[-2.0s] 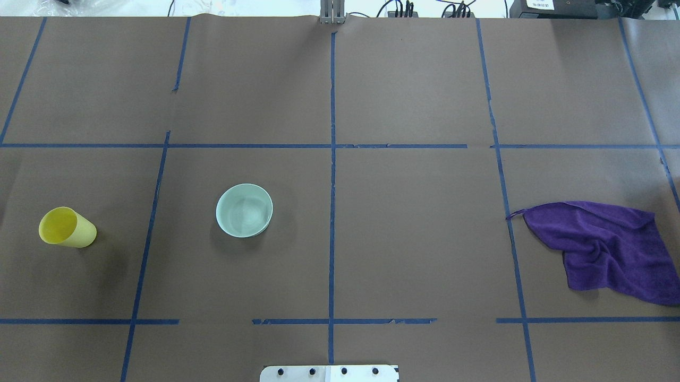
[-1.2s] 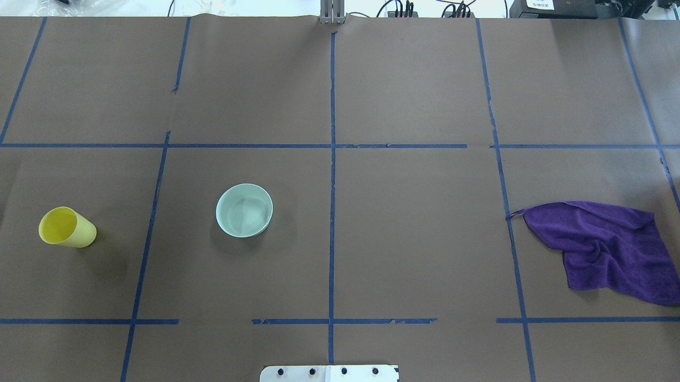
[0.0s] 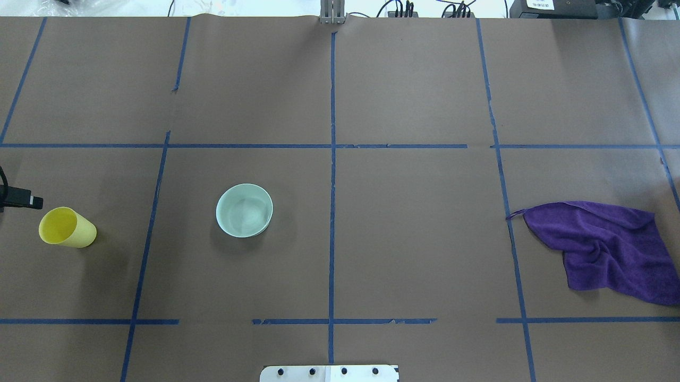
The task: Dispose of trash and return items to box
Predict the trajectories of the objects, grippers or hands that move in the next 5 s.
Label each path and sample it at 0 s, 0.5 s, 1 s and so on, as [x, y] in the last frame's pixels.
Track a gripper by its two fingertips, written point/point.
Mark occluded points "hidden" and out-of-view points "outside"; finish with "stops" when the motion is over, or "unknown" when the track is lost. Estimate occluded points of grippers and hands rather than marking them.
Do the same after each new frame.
yellow cup: [67, 227] [67, 227] [67, 227] [67, 227] [68, 226] [70, 224] [66, 219] [55, 205] [36, 179] [4, 135] hidden
robot's left gripper: [4, 206]/[40, 204] [23, 218]/[56, 216] [33, 222]/[60, 221] [41, 222]/[63, 221] [46, 227]/[64, 226] [60, 225]/[61, 225] [55, 219]/[56, 219] [46, 209]/[47, 209] [26, 182]/[27, 182] outside outside
robot's right gripper: outside outside outside outside outside outside outside outside [629, 181]/[666, 174] [587, 213]/[620, 198] [592, 235]/[624, 219]

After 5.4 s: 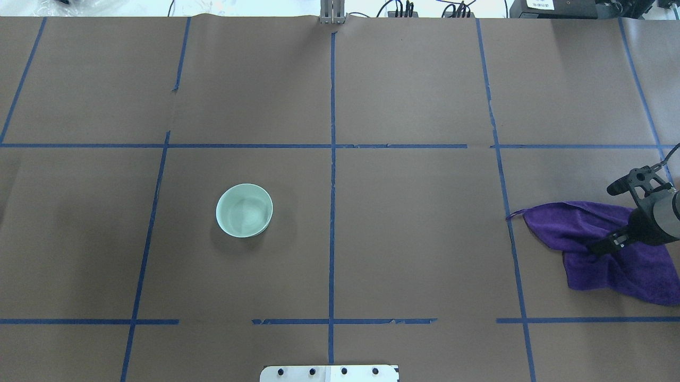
purple cloth: [610, 248] [610, 248] [610, 248] [611, 244] [612, 228] [625, 189] [649, 166] [664, 148] [668, 144] hidden hidden
robot's right gripper: [591, 247]/[623, 231] [585, 251]/[616, 234] [590, 247]/[615, 234] [604, 236]/[606, 235] [620, 213]/[622, 212] [651, 182]/[654, 181] outside outside outside outside outside

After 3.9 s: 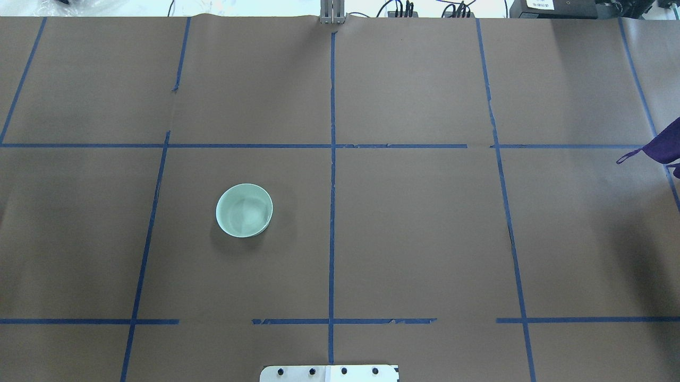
robot's left gripper: outside outside outside outside outside/[32, 157] [73, 184]/[108, 176] [142, 206]/[178, 194] [188, 214]/[227, 202] [207, 226]/[243, 215] [214, 228]/[237, 221] [224, 223]/[225, 222]

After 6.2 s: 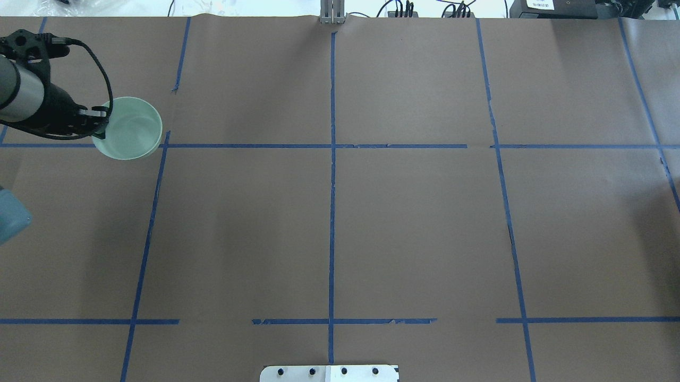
pale green bowl: [127, 128] [59, 118] hidden hidden hidden hidden hidden hidden hidden hidden hidden
robot's left gripper: [82, 130]/[84, 130] outside outside outside outside outside outside outside outside outside outside

